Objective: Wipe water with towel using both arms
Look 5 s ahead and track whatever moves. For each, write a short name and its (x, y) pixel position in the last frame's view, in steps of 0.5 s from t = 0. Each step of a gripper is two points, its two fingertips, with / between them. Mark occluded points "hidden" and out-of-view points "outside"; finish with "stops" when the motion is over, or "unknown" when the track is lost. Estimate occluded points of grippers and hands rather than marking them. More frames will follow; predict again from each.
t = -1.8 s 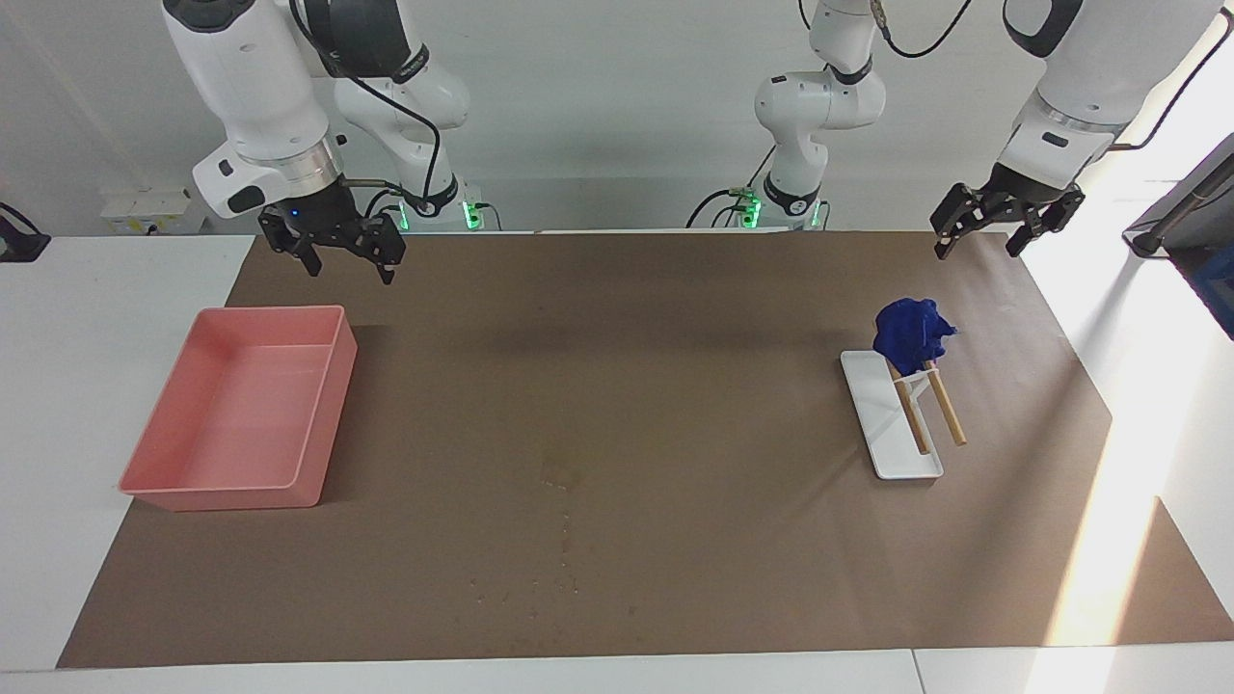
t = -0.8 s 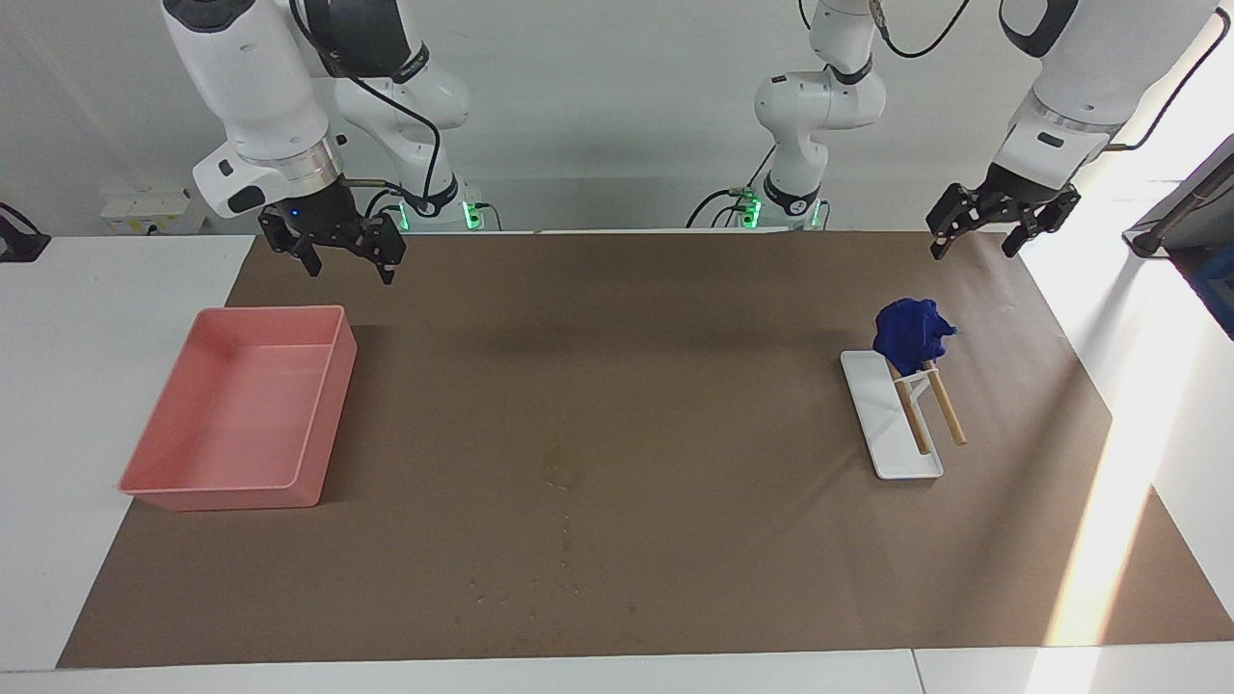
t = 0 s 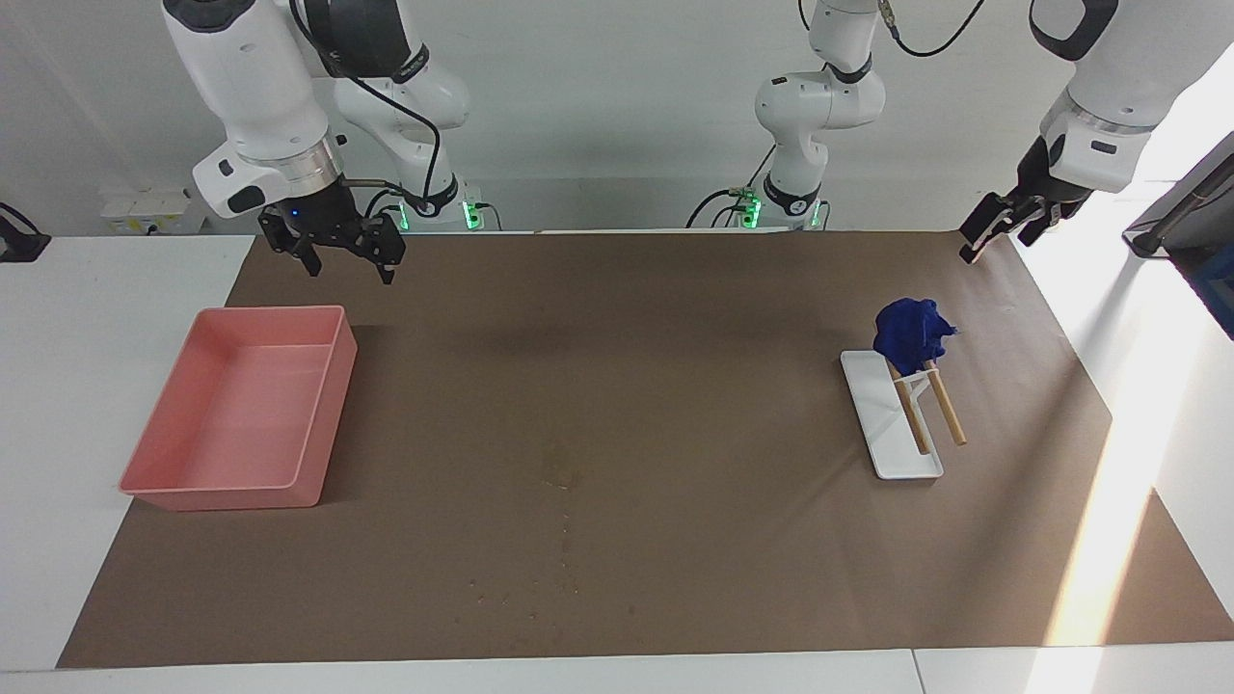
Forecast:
blue towel: (912, 335) (912, 335) (912, 335) (912, 335) (912, 335) (915, 332) (923, 325) (921, 309) (860, 296) (775, 290) (676, 277)
left gripper: (314, 274)/(388, 281) (314, 274)/(388, 281) (314, 274)/(388, 281) (314, 274)/(388, 281) (314, 274)/(388, 281) (314, 274)/(388, 281) (314, 274)/(388, 281) (314, 274)/(388, 281) (315, 272)/(388, 280) (325, 270)/(394, 279) (452, 253)/(495, 277)
right gripper: (966, 260)/(1024, 243) (959, 287)/(990, 275) (949, 315)/(963, 305) (936, 337)/(948, 327) (929, 346)/(939, 338) (933, 339)/(941, 334) (947, 318)/(955, 314) (948, 284)/(956, 283) (897, 254)/(904, 254) (820, 235)/(828, 235) (724, 225)/(732, 225)

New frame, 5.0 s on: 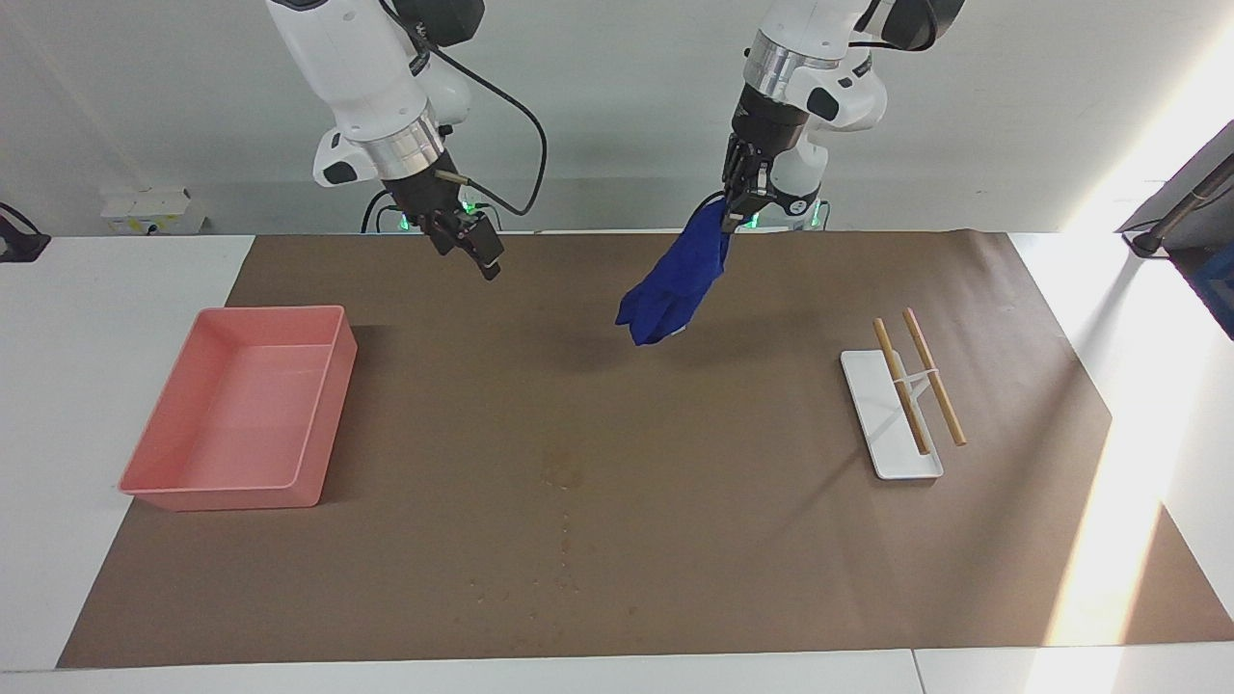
blue towel: (677, 278) (661, 274) (658, 273) (662, 272) (629, 262) (635, 264) (631, 264) (630, 268) (627, 286) (613, 346) (578, 405)
left gripper: (445, 253)/(490, 278) (535, 253)/(563, 273) (607, 254)/(623, 270) (629, 255)/(642, 272) (638, 253)/(647, 270) (639, 254)/(643, 263) (635, 256)/(639, 264) (632, 261)/(636, 269) (627, 281)/(631, 288) (614, 341)/(618, 348) (581, 399)/(584, 407)
right gripper: (725, 226)/(733, 226) (708, 217)/(716, 218) (690, 209)/(697, 211) (665, 204)/(673, 206) (643, 199)/(651, 200) (642, 199)/(650, 200) (648, 200)/(664, 215) (778, 216)/(787, 248) (907, 239)/(911, 274) (938, 262)/(949, 267) (941, 257)/(970, 250)

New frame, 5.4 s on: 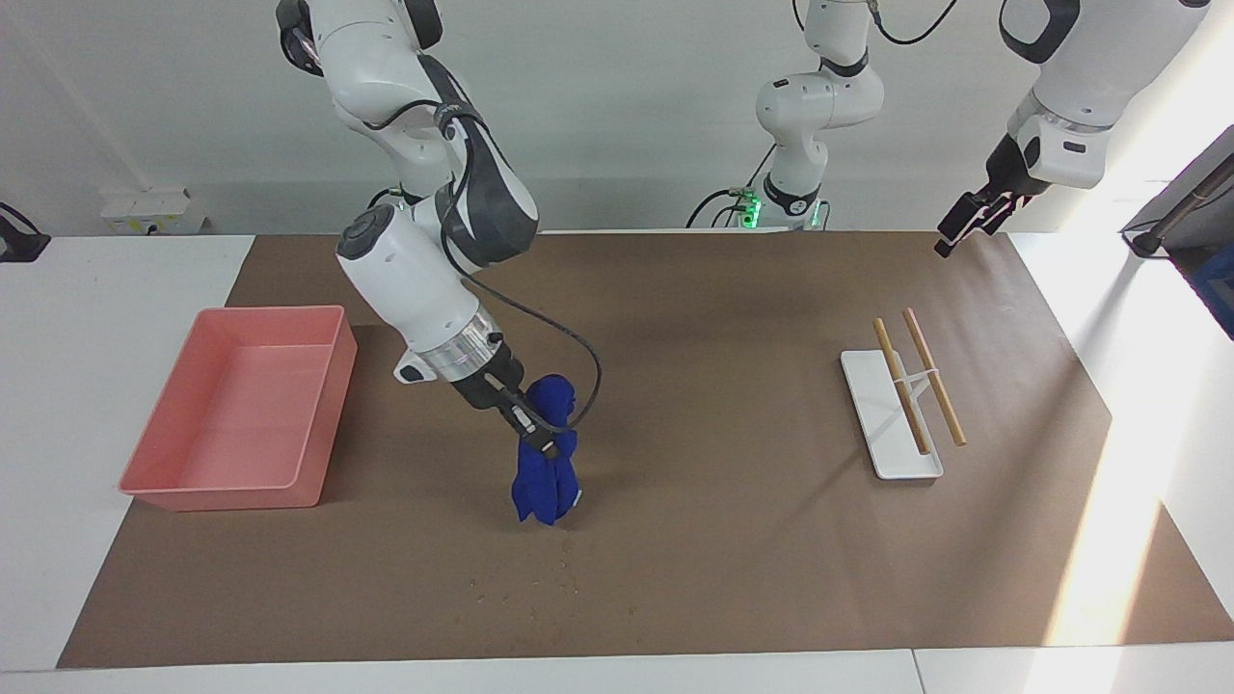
blue towel: (548, 453) (563, 482) (563, 484) (563, 478) (561, 452) (555, 409) (534, 354) (511, 331) (505, 375) (453, 425) (343, 379)
left gripper: (551, 447)/(553, 455) (576, 474)/(576, 482) (578, 469)/(578, 477) (574, 459)/(574, 467) (566, 427)/(565, 434) (554, 384)/(552, 391) (534, 336)/(530, 342) (522, 321)/(519, 328) (512, 366)/(509, 373) (456, 414)/(452, 422) (344, 365)/(339, 372)
right gripper: (941, 254)/(987, 233) (947, 279)/(1004, 264) (939, 283)/(1001, 276) (936, 284)/(999, 279) (929, 285)/(995, 281) (929, 285)/(995, 281) (919, 285)/(985, 283) stops

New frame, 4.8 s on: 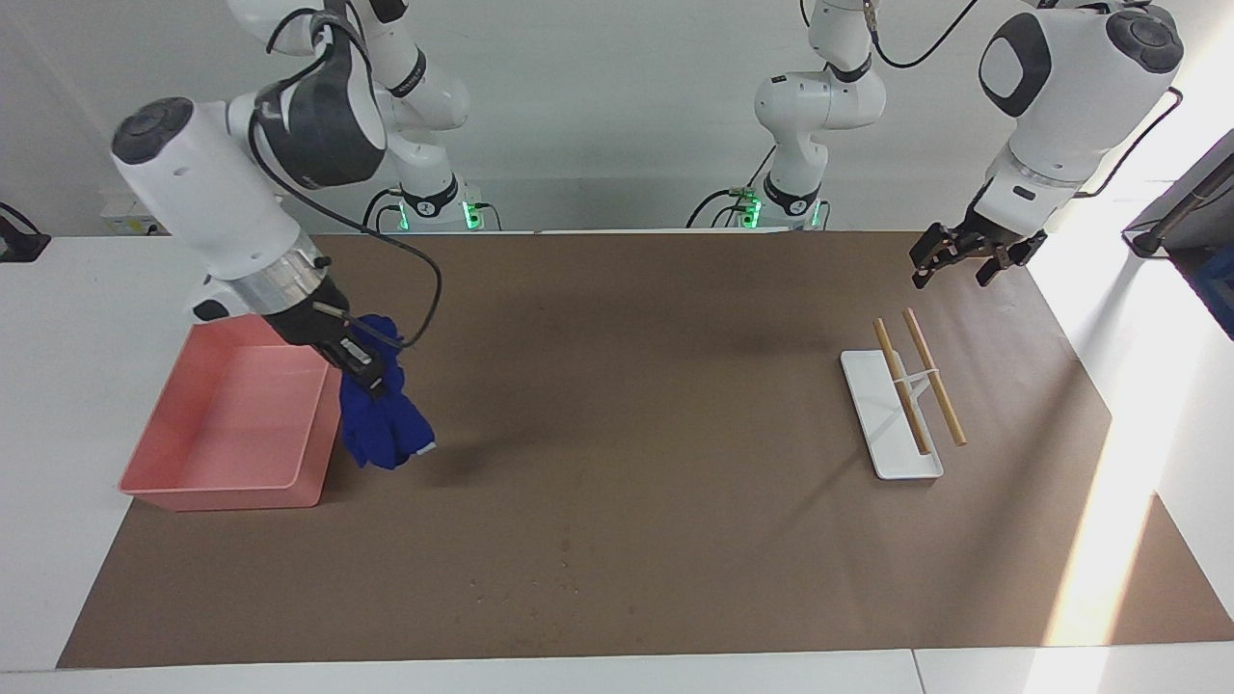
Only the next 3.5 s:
blue towel: (382, 397) (273, 345) (255, 341) (266, 362) (283, 374) stops
left gripper: (384, 386)/(380, 393) (273, 328)/(267, 334) (259, 328)/(253, 334) (272, 350)/(266, 356) (244, 338)/(298, 336) (312, 297)/(374, 305) (331, 269)/(399, 282) (313, 262)/(385, 273)

